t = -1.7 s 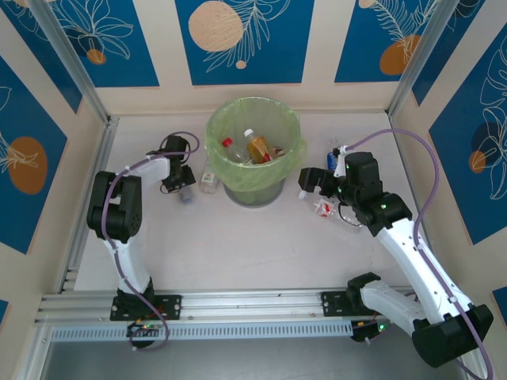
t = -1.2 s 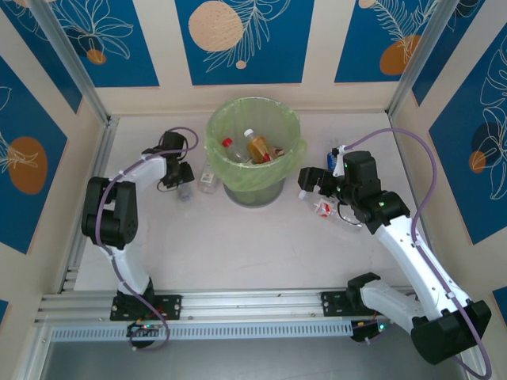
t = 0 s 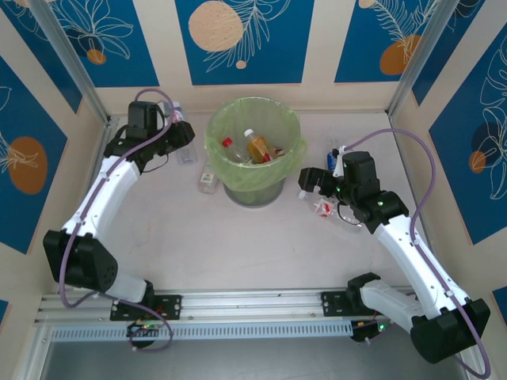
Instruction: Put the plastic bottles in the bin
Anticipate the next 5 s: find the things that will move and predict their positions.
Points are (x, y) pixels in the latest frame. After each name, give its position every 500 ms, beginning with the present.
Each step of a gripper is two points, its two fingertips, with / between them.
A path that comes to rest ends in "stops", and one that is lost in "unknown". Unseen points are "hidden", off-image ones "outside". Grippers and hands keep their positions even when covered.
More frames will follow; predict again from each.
clear bottle with pink and blue label: (181, 133) (183, 104) (221, 87) (244, 109) (257, 120) (262, 123) (265, 125) stops
robot's left gripper: (181, 134)/(190, 129) (185, 103)/(194, 99) (222, 85)/(233, 88) (253, 100)/(261, 111) (251, 113)/(258, 129) (250, 98)/(266, 123) (250, 96)/(272, 121) (245, 103)/(270, 119) (218, 118)/(247, 127) (175, 144)/(206, 139) (167, 154)/(198, 146)
robot's right gripper: (307, 173)/(334, 179) (307, 172)/(334, 179) (307, 173)/(334, 180) (307, 174)/(335, 181) (309, 174)/(336, 181) (309, 175)/(336, 183) (310, 175)/(338, 182) (320, 179)/(347, 191) (330, 186)/(355, 200) (333, 191)/(357, 205) (324, 198)/(347, 212)

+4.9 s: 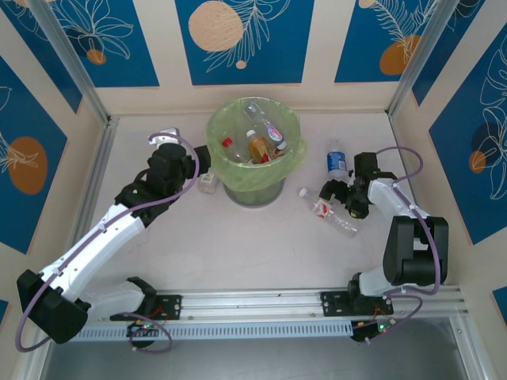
clear bottle with red and white label: (329, 213) (323, 219) (318, 220) (316, 219) (314, 217) (316, 213) (323, 203) (332, 187) (330, 147) (314, 123) (295, 102)
robot's right gripper: (327, 198)/(350, 211) (313, 206)/(337, 220) (302, 220)/(329, 227) (303, 216)/(327, 218) (306, 212)/(324, 213) (308, 207)/(323, 209) (314, 195)/(330, 198) (327, 177)/(342, 182) (326, 132)/(340, 137) (312, 105)/(324, 110) (287, 84)/(298, 89)

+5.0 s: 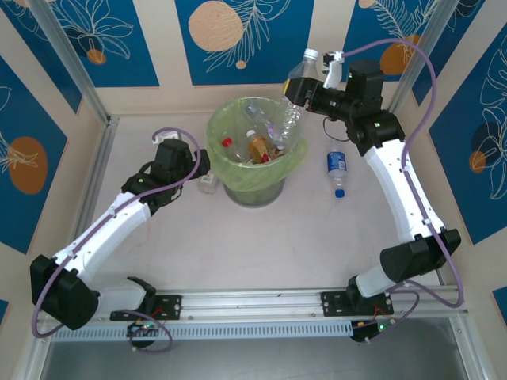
clear bottle with red and white label: (295, 102) (277, 100) (269, 115) (263, 134) (257, 153) (257, 153) (259, 152) (262, 151) stops
square bottle with white and green label: (211, 173) (211, 173) (211, 173) (211, 173) (211, 173) (211, 173) (211, 172) (211, 171) (212, 170) (208, 166) (203, 156)
robot's left gripper: (170, 161)/(199, 153) (166, 162)/(195, 153) (162, 163)/(192, 154) (157, 165)/(186, 154) (163, 171)/(189, 160) (179, 177)/(205, 173) (192, 178)/(216, 178) (196, 182)/(217, 184) (199, 180)/(217, 183) (197, 178)/(212, 180) (188, 173)/(203, 173)
robot's right gripper: (287, 84)/(298, 88) (265, 85)/(278, 84) (242, 116)/(253, 102) (237, 133)/(251, 109) (253, 125)/(279, 103) (295, 127)/(326, 126) (317, 126)/(345, 134) (320, 128)/(347, 138) (319, 130)/(346, 140) stops

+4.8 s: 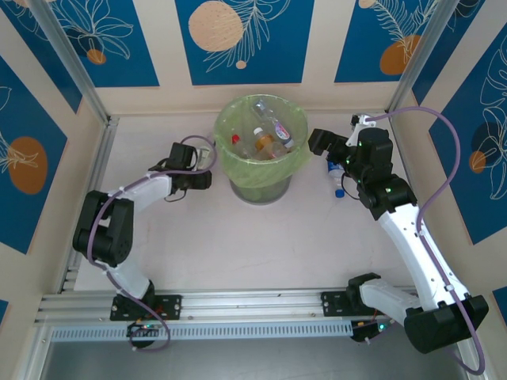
square bottle with white and green label: (204, 163) (201, 145) (199, 127) (204, 111) (236, 102) (258, 132) (253, 141) stops
robot's left gripper: (192, 175)/(207, 176) (180, 170)/(196, 169) (172, 150)/(189, 147) (192, 137)/(209, 140) (221, 121)/(236, 127) (231, 120)/(249, 134) (231, 115)/(253, 132) (212, 125)/(238, 137) (188, 141)/(217, 145) (181, 157)/(210, 160) (180, 159)/(208, 162)
robot's right gripper: (320, 131)/(346, 141) (323, 150)/(350, 161) (328, 159)/(354, 172) (329, 159)/(354, 173) (329, 160)/(354, 174) (332, 159)/(357, 174) (331, 161)/(355, 176) (330, 168)/(355, 183) (336, 167)/(360, 180) (330, 158)/(355, 168) (328, 159)/(350, 164)

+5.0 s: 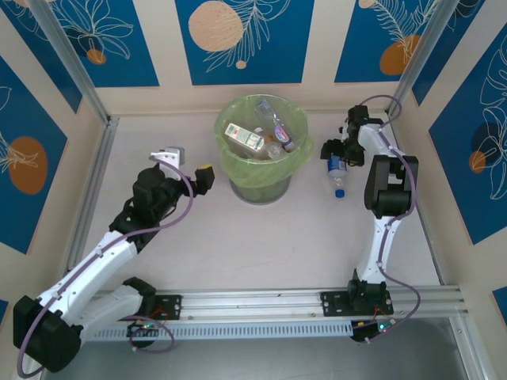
bottle with blue label and blue cap: (337, 167) (336, 167) (335, 167) (338, 159) (337, 145) (329, 124) (305, 100) (283, 92) (265, 107) (263, 123) (264, 125)
robot's left gripper: (180, 159)/(208, 162) (179, 160)/(208, 162) (177, 160)/(206, 162) (179, 161)/(208, 162) (179, 162)/(207, 160) (179, 169)/(205, 160) (180, 170)/(206, 161) (177, 172)/(203, 162) (172, 171)/(198, 161) (167, 172)/(193, 162) (164, 174)/(190, 163)
robot's right gripper: (328, 159)/(350, 164) (327, 163)/(346, 166) (328, 164)/(342, 166) (332, 155)/(345, 157) (331, 136)/(343, 141) (324, 113)/(334, 117) (296, 91)/(307, 90) (272, 94)/(284, 85) (252, 118)/(258, 99) (253, 132)/(256, 104) (254, 128)/(261, 93)

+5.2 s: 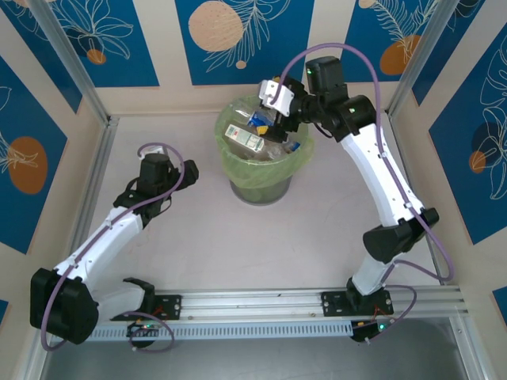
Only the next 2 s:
robot's left gripper: (163, 174)/(189, 163) (146, 169)/(174, 159) (125, 178)/(154, 169) (137, 183)/(165, 179) (142, 183)/(170, 181)
robot's right gripper: (260, 126)/(271, 91) (309, 114)/(339, 102) (338, 149)/(367, 154) (335, 172)/(361, 180) (334, 180)/(360, 187)

